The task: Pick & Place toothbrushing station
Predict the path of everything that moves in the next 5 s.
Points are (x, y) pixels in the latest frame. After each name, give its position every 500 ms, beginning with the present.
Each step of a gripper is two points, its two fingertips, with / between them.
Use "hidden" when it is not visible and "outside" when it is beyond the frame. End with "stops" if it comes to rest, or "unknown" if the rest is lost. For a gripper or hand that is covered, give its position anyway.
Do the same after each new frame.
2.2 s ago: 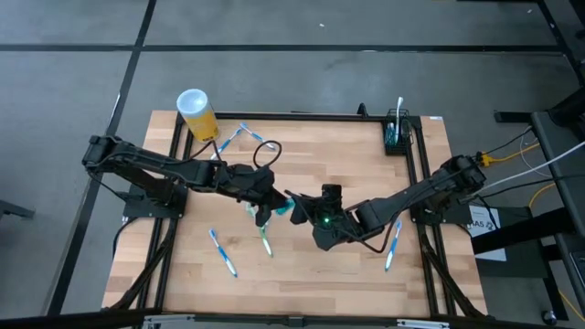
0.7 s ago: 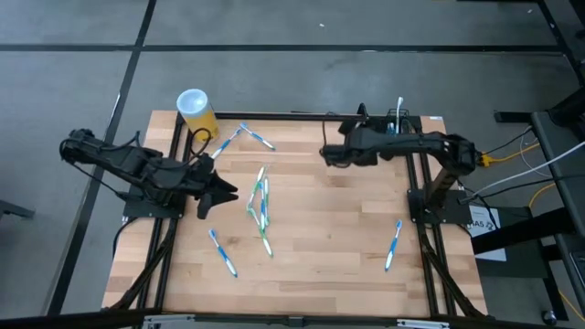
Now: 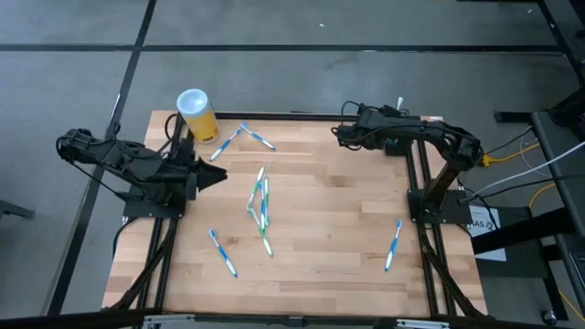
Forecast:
robot's left gripper: (226, 172)/(227, 176) (224, 171)/(226, 175) (224, 171)/(226, 174) (224, 172)/(226, 174) (224, 174)/(226, 177) (223, 176)/(225, 178) (216, 173)/(218, 175) (214, 170)/(216, 172) stops
robot's right gripper: (392, 120)/(397, 123) (410, 110)/(415, 114) (413, 108)/(418, 111) (413, 114)/(417, 117) (409, 114)/(414, 118) (411, 115)/(415, 119) (416, 115)/(420, 119) (410, 116)/(414, 120) (402, 112)/(412, 121) (397, 103)/(406, 110) (353, 116)/(366, 117)

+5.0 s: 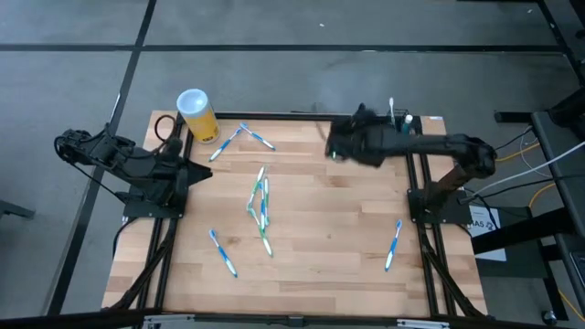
blue and white toothbrush: (393, 246) (393, 246) (393, 246) (393, 246) (393, 246) (388, 248) (365, 242) (342, 243) stops
robot's left gripper: (211, 170)/(213, 174) (211, 166)/(213, 171) (212, 173)/(214, 177) (214, 176)/(214, 181) (214, 178)/(214, 181) (217, 183)/(217, 186) (223, 187)/(223, 191) (224, 189)/(223, 192) (224, 188)/(223, 193) (224, 187)/(223, 193) (218, 177)/(217, 183)
robot's right gripper: (353, 116)/(366, 117) (372, 219)/(385, 219) (386, 230)/(399, 230) (385, 244)/(397, 242) (387, 251)/(398, 249) (380, 258)/(389, 255) (352, 252)/(360, 249) (324, 236)/(329, 236) (302, 210)/(308, 210) (296, 196)/(302, 194) (279, 166)/(284, 163)

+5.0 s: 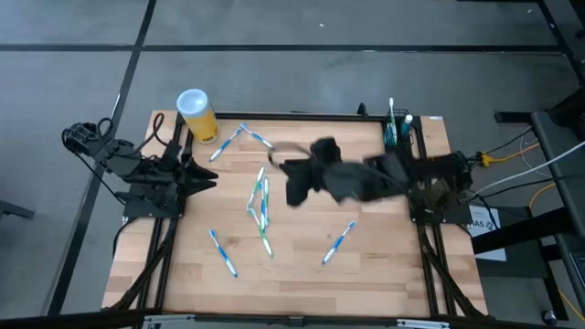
robot's left gripper: (218, 177)/(217, 183) (212, 169)/(211, 175) (212, 170)/(211, 175) (211, 175)/(210, 180) (211, 172)/(209, 177) (211, 172)/(209, 177) (211, 171)/(209, 176) (211, 170)/(209, 175) (213, 168)/(211, 173) (220, 167)/(221, 172) (231, 176)/(233, 180)
robot's right gripper: (279, 166)/(284, 163) (312, 175)/(317, 172) (343, 217)/(349, 218) (338, 214)/(343, 217) (348, 226)/(353, 228) (348, 226)/(353, 228) (346, 225)/(351, 227) (344, 218)/(345, 219) (348, 174)/(349, 174) (369, 133)/(370, 133) (403, 116)/(403, 116)

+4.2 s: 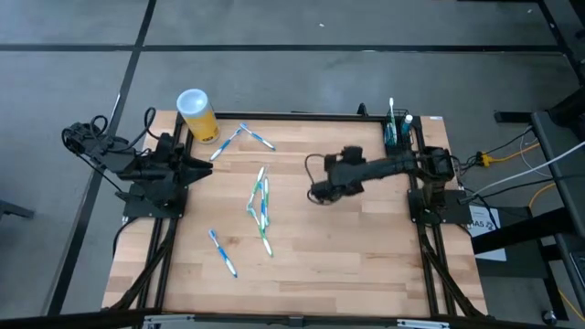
blue and white toothbrush: hidden hidden hidden (414, 122) (420, 124) hidden hidden hidden (412, 142) stops
robot's left gripper: (214, 167)/(214, 172) (225, 171)/(226, 175) (232, 174)/(234, 179) (232, 174)/(234, 179) (232, 173)/(234, 178) (232, 175)/(234, 179) (232, 179)/(234, 184) (228, 174)/(230, 179) (219, 178)/(221, 185) (214, 200)/(217, 206) (245, 203)/(252, 206)
robot's right gripper: (357, 154)/(358, 154) (384, 125)/(385, 126) (412, 108)/(413, 109) (428, 109)/(429, 109) (434, 108)/(435, 109) (429, 119)/(430, 120) (420, 124)/(429, 127) (374, 135)/(382, 136) (300, 209)/(304, 207) (303, 229)/(307, 226) (316, 230)/(319, 227)

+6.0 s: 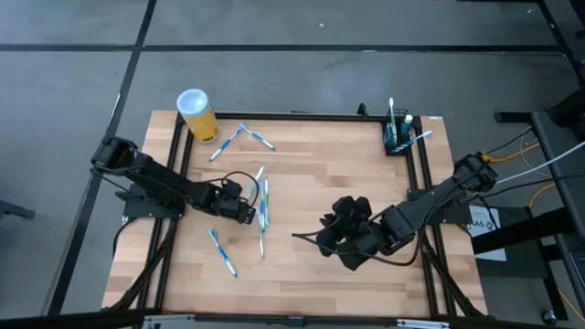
green and white toothbrush: (253, 187) (256, 188) (258, 193) (265, 190) (267, 192) (267, 191) (267, 190) (273, 167) (300, 122) (340, 86) (390, 84)
robot's left gripper: (241, 207)/(243, 208) (251, 207)/(251, 207) (257, 193)/(257, 193) (264, 188)/(264, 188) (268, 188)/(268, 188) (269, 186)/(269, 186) (269, 186)/(269, 186) (267, 179)/(266, 178) (251, 200)/(245, 201) (220, 199)/(216, 202) (223, 182)/(221, 186)
robot's right gripper: (320, 220)/(324, 216) (311, 210)/(316, 207) (297, 210)/(300, 204) (282, 195)/(285, 189) (279, 195)/(283, 188) (273, 191)/(278, 179) (268, 186)/(273, 177) (275, 166)/(275, 165) (300, 115)/(301, 115) (337, 75)/(338, 75) (394, 74)/(395, 74)

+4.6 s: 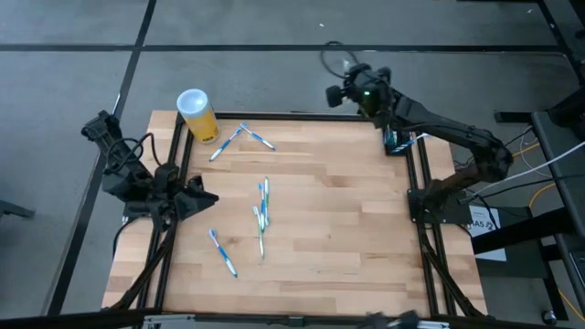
green and white toothbrush: (347, 80) (400, 85) (409, 87) (418, 96) (411, 100) (411, 101) (406, 107) (403, 111) stops
robot's left gripper: (218, 199)/(215, 202) (224, 180)/(223, 184) (232, 179)/(231, 183) (236, 185)/(234, 189) (234, 193)/(231, 196) (232, 197)/(229, 200) (230, 201)/(227, 204) (228, 204)/(225, 207) (226, 207)/(223, 211) (227, 199)/(225, 203) (224, 213)/(220, 219)
robot's right gripper: (346, 72)/(347, 72) (399, 75)/(400, 75) (409, 77)/(410, 77) (422, 85)/(422, 85) (415, 89)/(415, 90) (417, 90)/(418, 90) (410, 96)/(411, 96) (406, 103)/(409, 105) (389, 103)/(398, 106) (313, 168)/(318, 166) (293, 222)/(292, 217)

